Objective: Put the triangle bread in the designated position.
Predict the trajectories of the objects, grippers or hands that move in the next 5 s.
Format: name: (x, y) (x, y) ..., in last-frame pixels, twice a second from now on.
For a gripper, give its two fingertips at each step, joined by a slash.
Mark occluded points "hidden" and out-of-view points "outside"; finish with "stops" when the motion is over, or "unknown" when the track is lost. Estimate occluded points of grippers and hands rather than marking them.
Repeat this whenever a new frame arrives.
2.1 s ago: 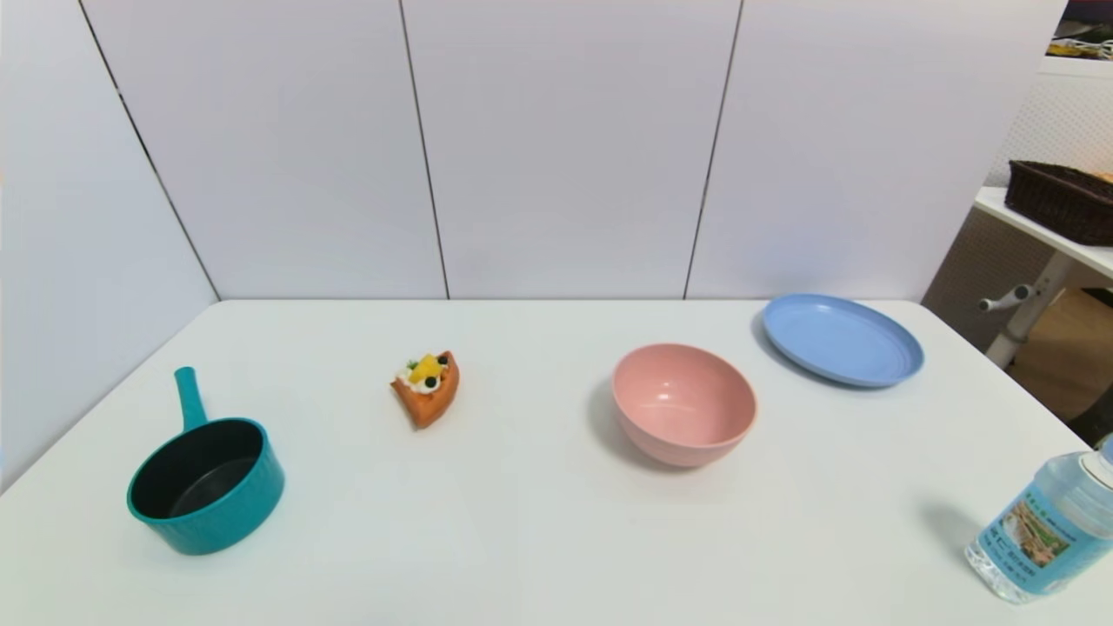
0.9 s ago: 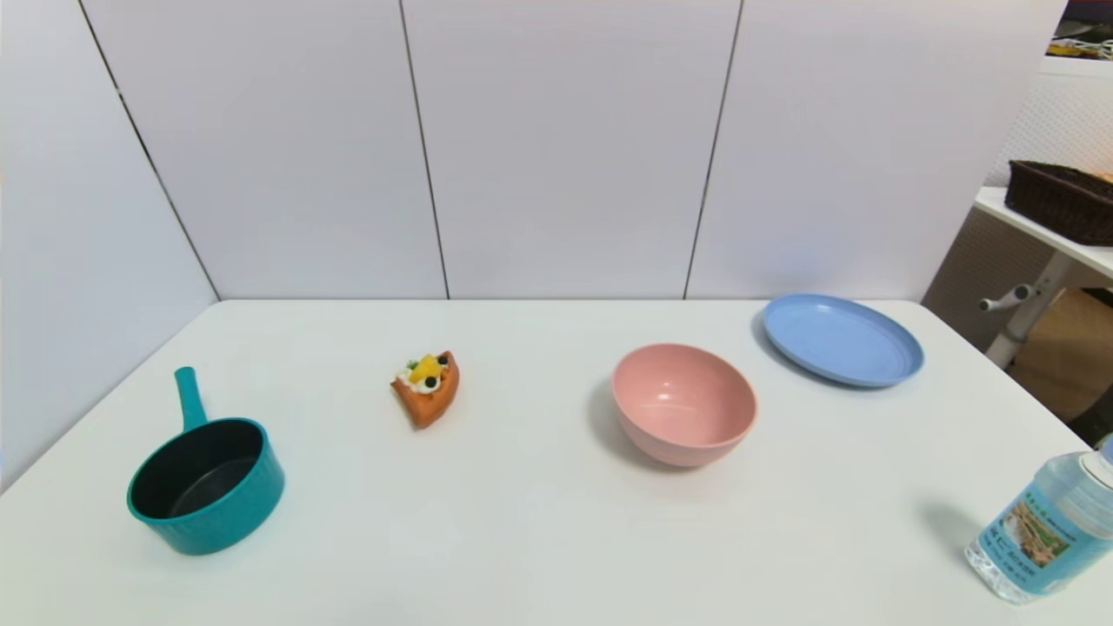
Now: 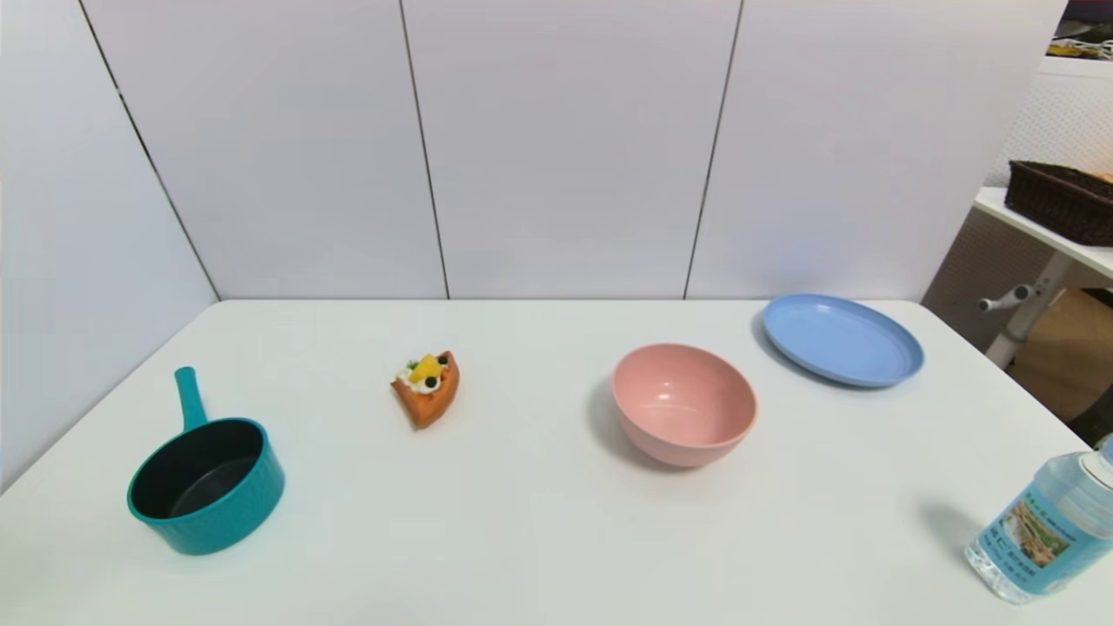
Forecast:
robot's left gripper: outside (74, 22)/(208, 53) (389, 251)/(428, 306) (404, 342)/(433, 397) (412, 326)/(475, 352) (408, 340)/(472, 366) (411, 355)/(473, 382) (405, 362)/(466, 391) (402, 365)/(464, 394) (412, 372)/(452, 392) (405, 369)/(440, 385)

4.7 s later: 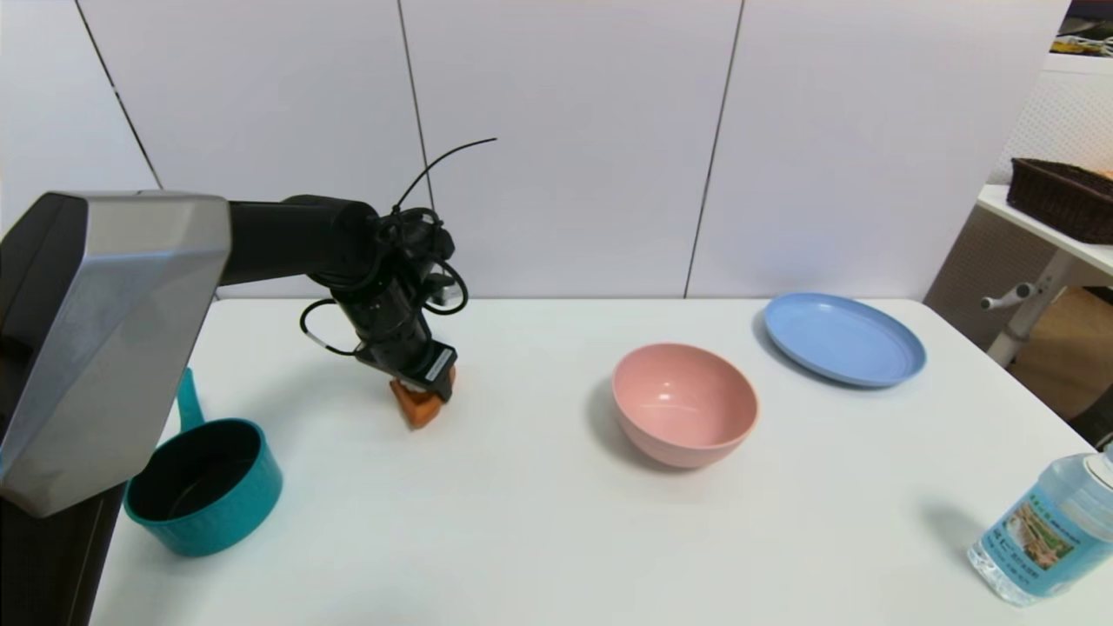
triangle bread with fruit topping: (424, 386) (454, 358) (488, 339) (538, 382) (550, 424) (564, 428) (565, 420) stops
robot's left gripper: (412, 373)/(448, 390) (410, 342)/(446, 360) (483, 318)/(524, 344) (530, 364)/(575, 389) (541, 410)/(585, 431) (564, 408)/(606, 424) (553, 404)/(595, 415) (548, 396)/(607, 412) (543, 384)/(615, 400) (491, 327)/(581, 344) (30, 86)/(180, 131)

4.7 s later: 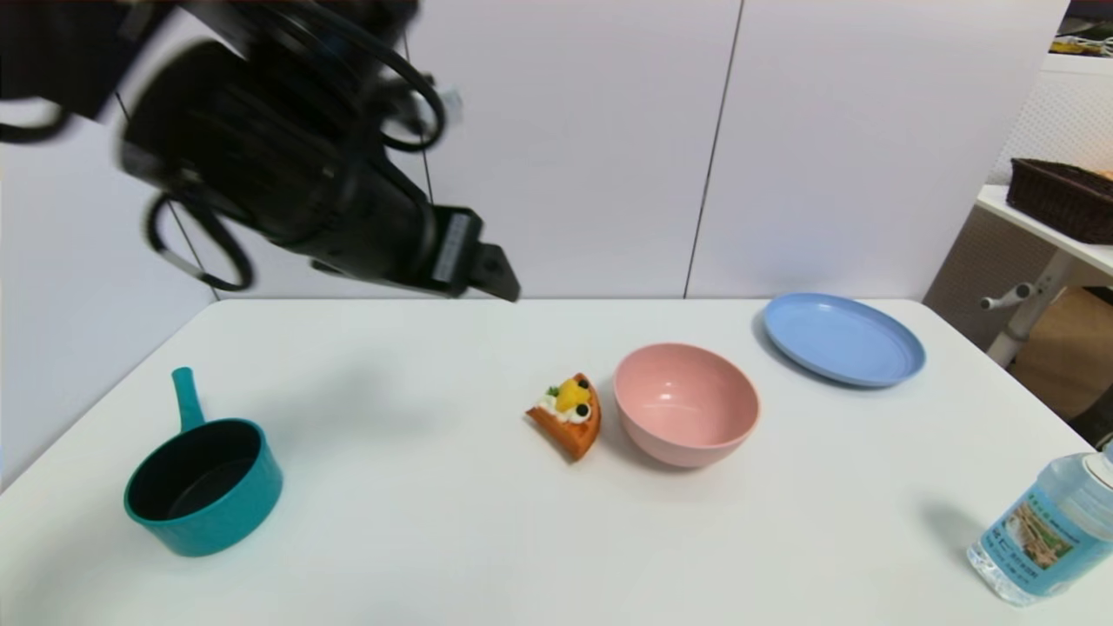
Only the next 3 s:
robot's left gripper: (417, 263)/(518, 286) outside/(67, 177) outside/(89, 551) outside outside stops

